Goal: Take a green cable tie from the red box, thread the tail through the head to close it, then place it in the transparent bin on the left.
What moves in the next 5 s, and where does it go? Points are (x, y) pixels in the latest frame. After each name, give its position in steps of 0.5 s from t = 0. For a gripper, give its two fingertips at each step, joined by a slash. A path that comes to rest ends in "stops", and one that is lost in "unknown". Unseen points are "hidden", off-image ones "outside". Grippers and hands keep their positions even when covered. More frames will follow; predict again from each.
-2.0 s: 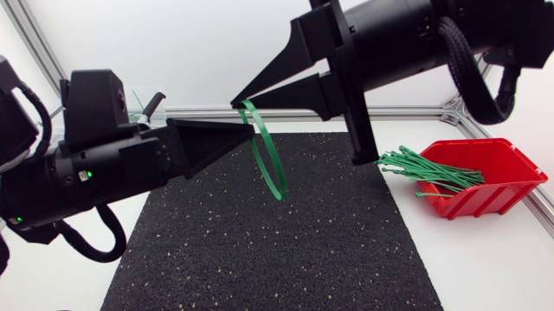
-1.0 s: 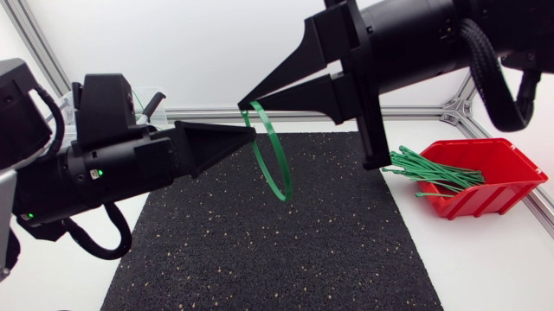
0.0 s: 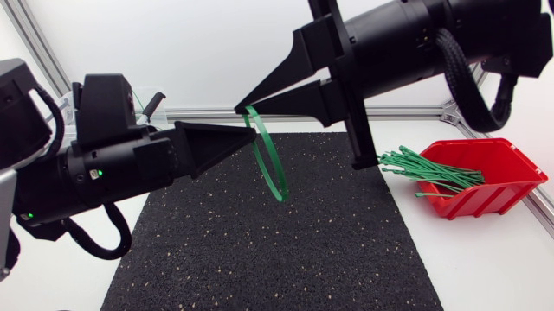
green cable tie: (266, 153) (264, 151) (263, 153) (264, 158) (267, 162) (270, 157) (268, 156) (262, 157) (266, 156) (264, 159) (262, 167)
robot's right gripper: (231, 110)/(231, 110) (232, 108)/(232, 108) (229, 114)/(229, 114) (234, 115)/(234, 115) (237, 127)/(237, 127) (240, 118)/(240, 118) (239, 115)/(239, 116) (225, 119)/(232, 135) (221, 115)/(236, 145) (220, 114)/(236, 147) (229, 124)/(247, 158)

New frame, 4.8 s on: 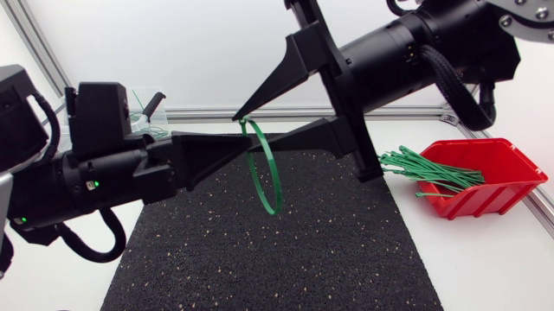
green cable tie: (261, 165) (262, 169) (265, 175) (267, 178) (268, 179) (269, 180) (269, 178) (264, 175) (256, 167) (252, 167) (259, 174)
robot's left gripper: (252, 144)/(252, 144) (254, 150)/(254, 150) (252, 150)/(252, 150) (260, 157)/(260, 157) (260, 157)/(260, 157) (262, 159)/(262, 159) (262, 154)/(262, 154) (265, 155)/(265, 155) (263, 162)/(263, 162) (259, 166)/(259, 166) (259, 167)/(259, 167)
robot's right gripper: (227, 119)/(243, 153) (237, 119)/(254, 153) (260, 101)/(272, 133) (239, 103)/(253, 134) (235, 111)/(246, 134) (239, 111)/(246, 126) (235, 114)/(241, 127) (245, 121)/(245, 122) (247, 147)/(247, 147) (248, 161)/(248, 161) (245, 166)/(245, 166)

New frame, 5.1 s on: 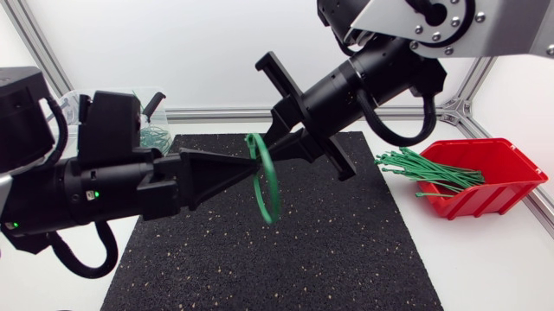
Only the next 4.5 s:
green cable tie: (263, 177) (251, 175) (118, 88) (90, 67) (113, 130) stops
robot's left gripper: (260, 167)/(260, 167) (239, 167)/(239, 167) (103, 83)/(103, 83) (76, 62)/(76, 62) (85, 103)/(118, 104) (40, 53)/(92, 58) (24, 105)/(76, 105) (11, 147)/(68, 145) (14, 168)/(71, 164) (44, 187)/(97, 186)
robot's right gripper: (248, 159)/(251, 163) (273, 139)/(313, 166) (321, 110)/(367, 119) (340, 100)/(389, 109) (353, 95)/(404, 105) (394, 87)/(449, 93) (468, 102)/(531, 104) (490, 139)/outside (480, 162)/(546, 161) (440, 183)/(493, 181)

